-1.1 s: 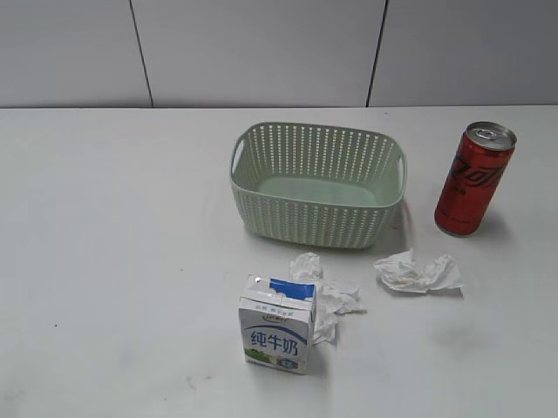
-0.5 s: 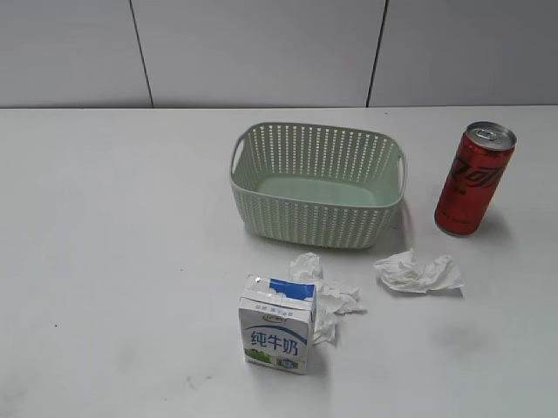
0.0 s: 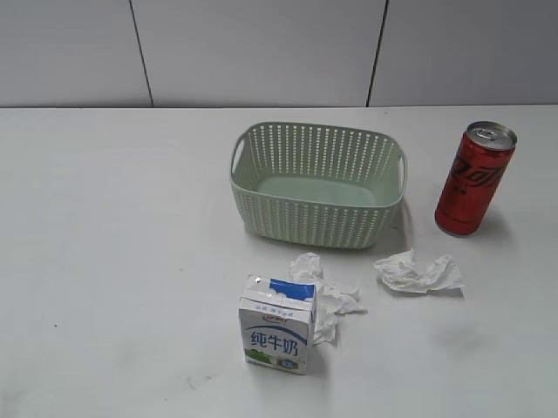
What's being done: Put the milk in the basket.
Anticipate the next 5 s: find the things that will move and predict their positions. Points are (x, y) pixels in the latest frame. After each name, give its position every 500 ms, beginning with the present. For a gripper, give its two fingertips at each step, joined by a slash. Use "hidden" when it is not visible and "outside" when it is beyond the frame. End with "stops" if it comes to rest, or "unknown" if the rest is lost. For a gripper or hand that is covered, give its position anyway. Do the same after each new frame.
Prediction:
white and blue milk carton: (277, 325) (277, 325) (277, 325) (270, 313) (260, 297) (250, 281) (283, 227) (332, 159) (319, 177) stops
robot's right gripper: outside outside (381, 238)/(405, 186) (249, 296)/(273, 242) (249, 348)/(271, 294) (251, 311)/(262, 284) (248, 104)/(260, 79) (333, 127)/(346, 111) (303, 179)/(323, 159) (335, 96)/(378, 71) (522, 14)/outside

